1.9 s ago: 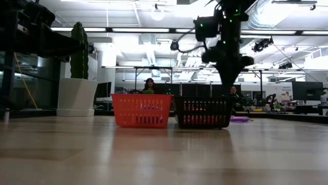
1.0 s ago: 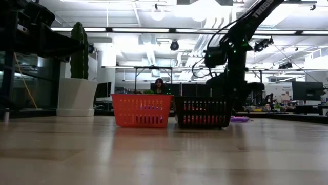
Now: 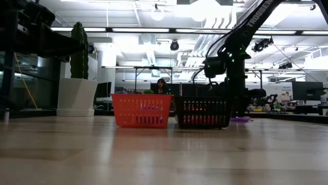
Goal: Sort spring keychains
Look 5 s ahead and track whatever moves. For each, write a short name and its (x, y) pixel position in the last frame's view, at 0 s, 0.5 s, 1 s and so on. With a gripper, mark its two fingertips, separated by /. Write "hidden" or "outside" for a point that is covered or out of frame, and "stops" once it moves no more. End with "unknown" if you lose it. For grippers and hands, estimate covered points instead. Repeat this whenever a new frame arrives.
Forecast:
red spring keychain: hidden hidden hidden (215, 82) (209, 82) (199, 101) (198, 106) (198, 108) stops
robot's right gripper: (233, 122)/(238, 122) (233, 123)/(235, 123) (228, 112)/(229, 112) (209, 78)/(210, 78) (205, 77)/(206, 77) (198, 100)/(198, 100) (197, 100)/(198, 100) (192, 93)/(194, 97) (204, 87)/(209, 89) (206, 97)/(213, 98) (211, 109)/(219, 109)

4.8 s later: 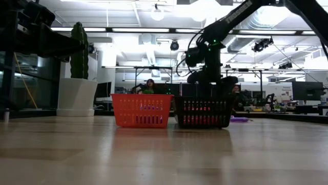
purple spring keychain: hidden hidden hidden hidden hidden hidden hidden (196, 79) (165, 72) (151, 97) (148, 107)
robot's right gripper: (209, 104)/(217, 104) (214, 111)/(222, 110) (215, 115)/(223, 115) (216, 120)/(225, 120) (219, 122)/(224, 122) (220, 121)/(221, 121) (211, 99)/(212, 99) (192, 73)/(192, 74) (159, 63)/(159, 64) (148, 85)/(150, 87) (154, 74)/(164, 80)

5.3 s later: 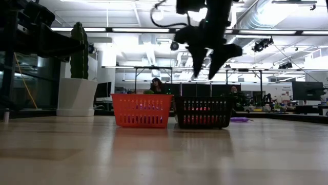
purple spring keychain: (239, 119) (239, 119) (239, 119) (239, 119) (240, 119) (240, 119) (237, 113) (216, 86) (170, 67) (148, 89) (153, 105)
robot's right gripper: (195, 77)/(207, 80) (226, 96)/(235, 94) (229, 116)/(238, 116) (227, 123)/(237, 123) (229, 124)/(235, 124) (231, 124)/(233, 124) (228, 112)/(228, 112) (208, 81)/(208, 81) (163, 58)/(164, 59) (143, 81)/(143, 81) (151, 95)/(153, 96)

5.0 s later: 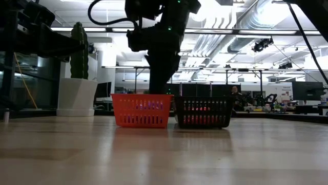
robot's right gripper: (151, 95)/(153, 96) (174, 74)/(184, 76) (241, 65)/(255, 64) (286, 83)/(303, 86) outside outside outside outside outside outside (307, 135)/(310, 135)

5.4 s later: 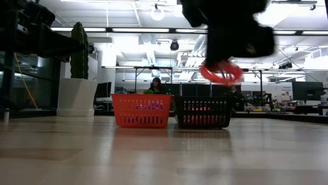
red spring keychain: (221, 72) (198, 59) (201, 84) (201, 103) (201, 107) stops
robot's right gripper: (209, 72)/(211, 74) (191, 56)/(192, 57) (202, 86)/(202, 87) (201, 94)/(202, 96) (240, 75)/(246, 78) (327, 65)/outside outside outside outside outside (243, 67)/(244, 68)

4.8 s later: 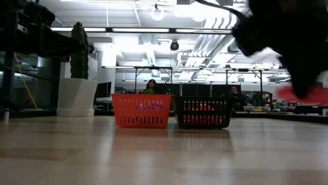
red spring keychain: (304, 95) (203, 53) (202, 71) (200, 89) (198, 106) stops
robot's right gripper: (302, 101)/(303, 102) (197, 52)/(198, 53) (184, 80)/(186, 81) (194, 91)/(197, 92) (193, 90)/(203, 92) (243, 82)/(253, 84) outside outside outside outside outside

